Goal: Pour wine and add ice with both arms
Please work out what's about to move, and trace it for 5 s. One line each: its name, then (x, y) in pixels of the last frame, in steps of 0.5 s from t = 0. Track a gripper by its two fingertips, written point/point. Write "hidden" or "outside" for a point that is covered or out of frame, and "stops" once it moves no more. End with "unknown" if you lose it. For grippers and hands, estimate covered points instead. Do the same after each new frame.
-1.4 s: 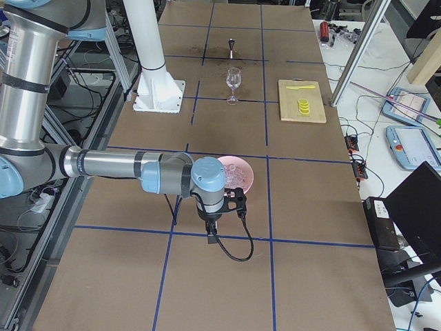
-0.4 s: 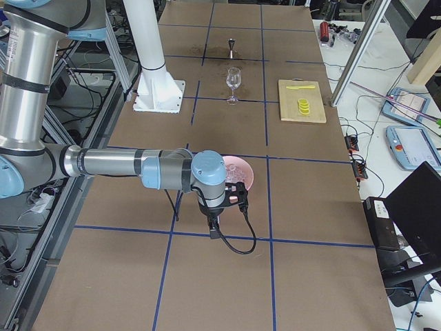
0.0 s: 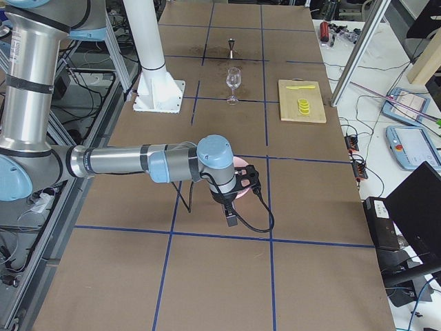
robot's left gripper: outside outside outside outside/(251, 0) (254, 10)/(248, 15) (249, 20)/(244, 25) (243, 25)/(239, 32) (237, 30)/(233, 37) (234, 36)/(229, 43) (233, 41)/(228, 49) (233, 43)/(228, 50)
robot's right gripper: (226, 199)/(232, 223) (230, 195)/(237, 218) (236, 190)/(243, 213) (235, 190)/(243, 213) (234, 191)/(241, 214) stops

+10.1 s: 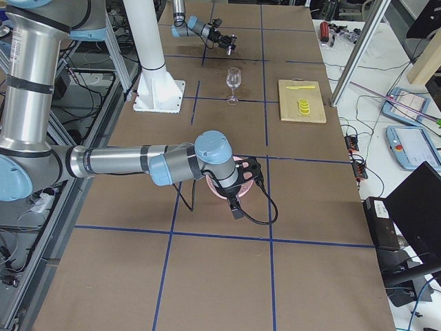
steel jigger: (231, 45) (228, 46) (226, 47) (226, 49) (227, 52) (229, 55) (231, 57) (232, 57) stops
robot's left gripper: (236, 48)/(235, 49) (236, 48)/(234, 50) (233, 51)/(230, 52) (230, 55)/(227, 56) (233, 60)/(229, 61) (234, 64)/(230, 65) (235, 66)/(232, 68) (235, 65)/(232, 67) (238, 61)/(234, 63) stops

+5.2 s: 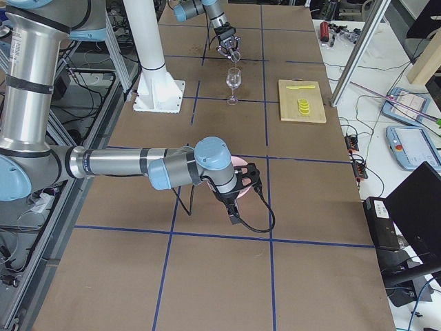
steel jigger: (234, 55) (234, 55) (235, 55) (235, 55) (235, 56) (236, 52) (238, 45) (243, 35) (244, 30) (241, 32) (238, 35)
robot's left gripper: (238, 60)/(234, 62) (240, 59)/(236, 60) (240, 57)/(237, 59) (240, 58)/(237, 60) (239, 60)/(236, 62) (239, 59)/(236, 60) (244, 48)/(241, 50) (250, 39)/(247, 41) (248, 36)/(245, 38) (249, 31)/(247, 33) (243, 37)/(242, 39)

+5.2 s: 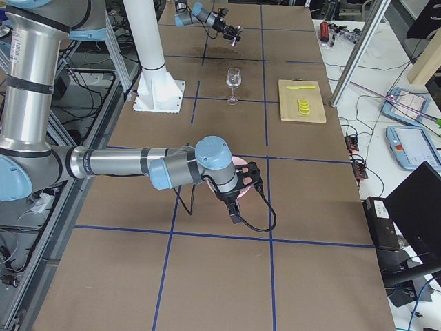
steel jigger: (236, 36) (234, 41) (233, 44) (233, 46) stops
robot's left gripper: (241, 39)/(240, 41) (239, 44)/(238, 45) (238, 46)/(238, 48) (237, 48)/(237, 50) (237, 50)/(236, 51) (237, 50)/(236, 52) (237, 50)/(236, 52) (237, 50)/(236, 52) (237, 49)/(236, 52) (237, 40)/(235, 47) (238, 35)/(235, 41)

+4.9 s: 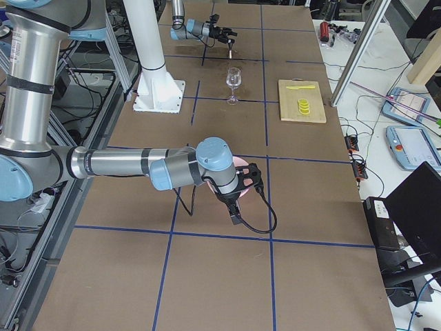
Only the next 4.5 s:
robot's left gripper: (238, 35)/(235, 42) (237, 31)/(234, 37) (239, 29)/(234, 36) (254, 26)/(247, 35) (270, 18)/(262, 27) outside/(265, 8) outside/(261, 2) outside outside outside
robot's right gripper: (232, 196)/(239, 220) (232, 197)/(238, 220) (232, 197)/(238, 220) (231, 197)/(238, 220) (231, 198)/(237, 221) (230, 198)/(237, 221) (230, 198)/(236, 222) (230, 199)/(236, 223) (231, 195)/(237, 219) (235, 182)/(238, 205)

